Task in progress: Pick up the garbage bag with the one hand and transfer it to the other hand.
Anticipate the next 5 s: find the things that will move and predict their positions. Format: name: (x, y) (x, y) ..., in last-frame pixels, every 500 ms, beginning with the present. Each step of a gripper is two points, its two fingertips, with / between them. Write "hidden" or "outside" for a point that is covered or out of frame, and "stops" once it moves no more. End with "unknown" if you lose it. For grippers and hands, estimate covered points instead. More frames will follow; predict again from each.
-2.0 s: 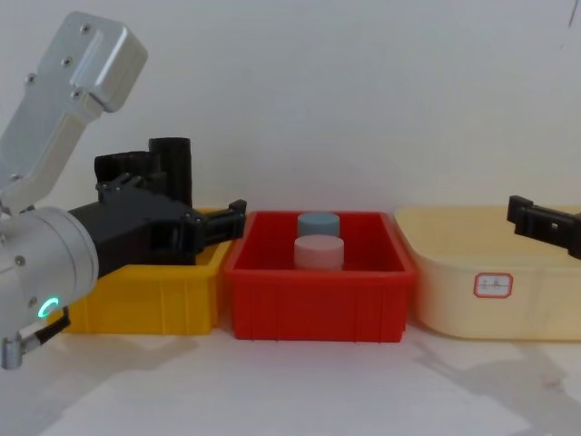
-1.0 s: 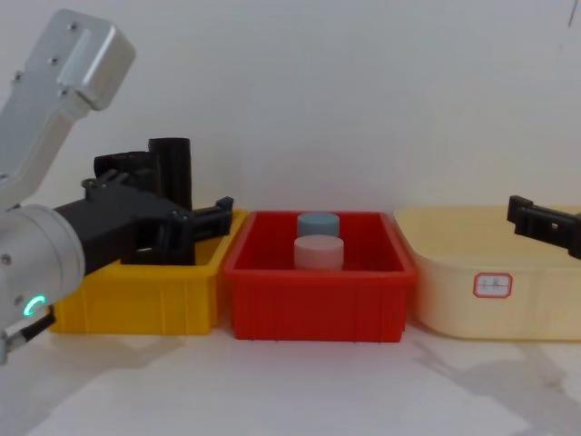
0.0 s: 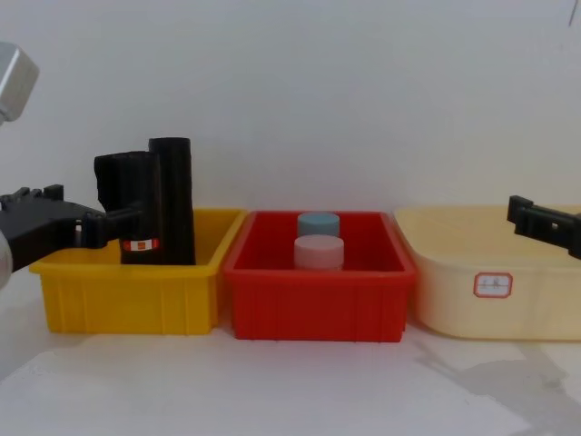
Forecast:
black garbage bag roll with red label: (135, 229) (135, 229) (135, 229) (135, 229) (135, 227) (135, 221) (158, 186) (214, 118) (286, 76) (369, 66) (433, 83)
robot's left gripper: (63, 189)/(138, 208) (86, 196)/(156, 205) (100, 182)/(167, 189) (120, 166)/(185, 176) (125, 160)/(180, 168) (124, 160)/(159, 164) (152, 117)/(186, 121) (209, 38)/(242, 41) outside outside outside

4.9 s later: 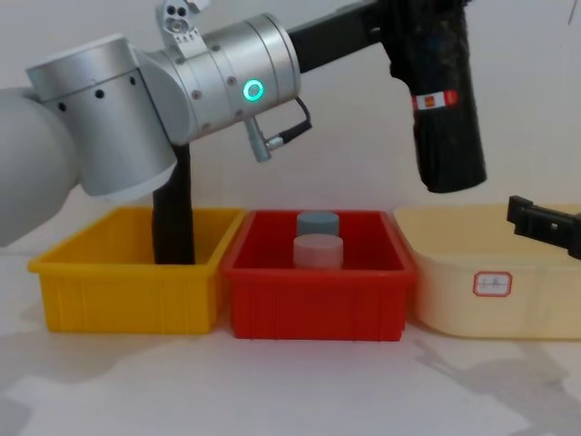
black garbage bag roll with red label: (432, 81) (436, 90) (439, 99) (440, 100) (440, 101) (440, 101) (439, 101) (439, 101) (441, 101) (442, 103) (450, 104)
robot's left gripper: outside (445, 4)/outside (445, 9)/(480, 3) (445, 11)/(480, 5) (445, 12)/(480, 6) (445, 12)/(479, 6) (445, 12)/(479, 6) (445, 12)/(479, 6) (445, 12)/(479, 6) (441, 13)/(485, 5) (430, 15)/(495, 4)
robot's right gripper: (510, 208)/outside (510, 208)/outside (500, 207)/outside (447, 195)/(521, 161) (417, 175)/(486, 137) (414, 163)/(482, 126) (407, 157)/(474, 122) (410, 154)/(472, 129) (422, 153)/(460, 139) stops

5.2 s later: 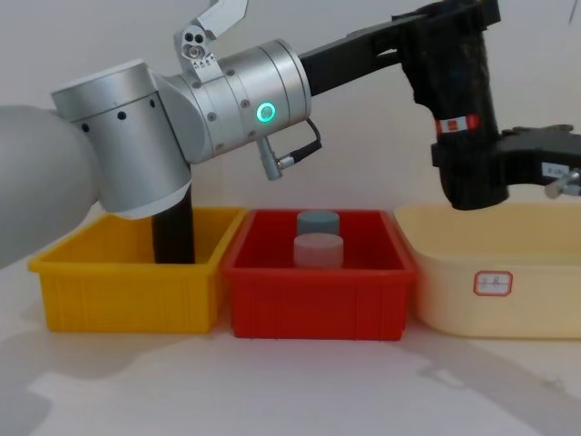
black garbage bag roll with red label: (455, 104) (495, 106) (516, 118) (538, 130) (545, 179) (533, 262) stops
robot's left gripper: (430, 15)/(495, 4) (430, 15)/(495, 4) (431, 15)/(495, 4) (430, 15)/(495, 4) (430, 15)/(495, 4) (430, 15)/(495, 4) (426, 15)/(491, 4) (365, 11)/(428, 4) (277, 6)/(338, 5) (172, 9)/(236, 12) (98, 11)/(166, 18)
robot's right gripper: (435, 154)/(473, 140) (475, 155)/(513, 142) (497, 168)/(534, 156) (525, 175)/(563, 165) (532, 179)/(579, 167) (527, 183)/outside (528, 184)/outside (528, 184)/outside (528, 184)/outside (527, 184)/outside (493, 194)/(556, 174)

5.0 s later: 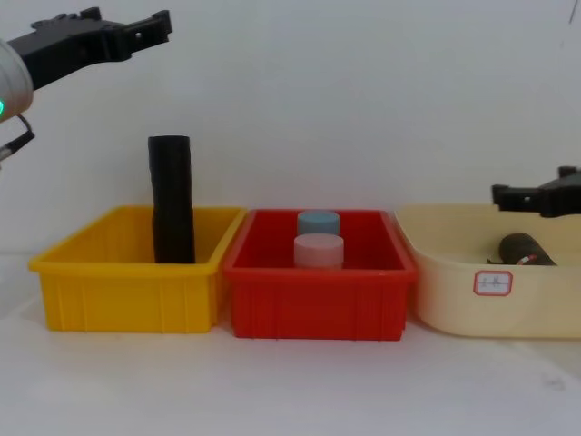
toothpick jar with pink lid: (319, 274) (319, 274) (319, 274) (319, 274) (319, 274) (319, 274) (319, 274) (319, 274) (319, 274) (322, 273) (330, 233)
robot's left gripper: (98, 11)/(166, 18) (75, 10)/(144, 18) (69, 10)/(138, 18) stops
robot's right gripper: (493, 194)/(556, 174) (423, 212)/(479, 191) (375, 208)/(426, 191) (337, 213)/(387, 196) (314, 226)/(363, 208) (303, 236)/(354, 216) (298, 236)/(348, 217) (295, 237)/(344, 220) (290, 245)/(339, 226) (296, 253)/(335, 234) (300, 235)/(332, 219)

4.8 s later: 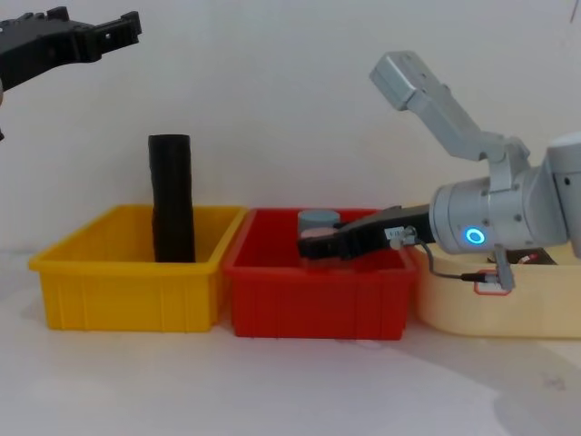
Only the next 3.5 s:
toothpick jar with pink lid: (326, 270) (335, 178) (371, 151) (426, 167) (481, 182) (475, 236) (453, 258) (439, 264)
robot's right gripper: (300, 248)/(332, 232) (302, 177)/(337, 164) (365, 45)/(403, 39) (424, 63)/(462, 59) (466, 147)/(504, 141) (485, 174)/(531, 168) (493, 149)/(552, 148) (504, 127)/(564, 128)

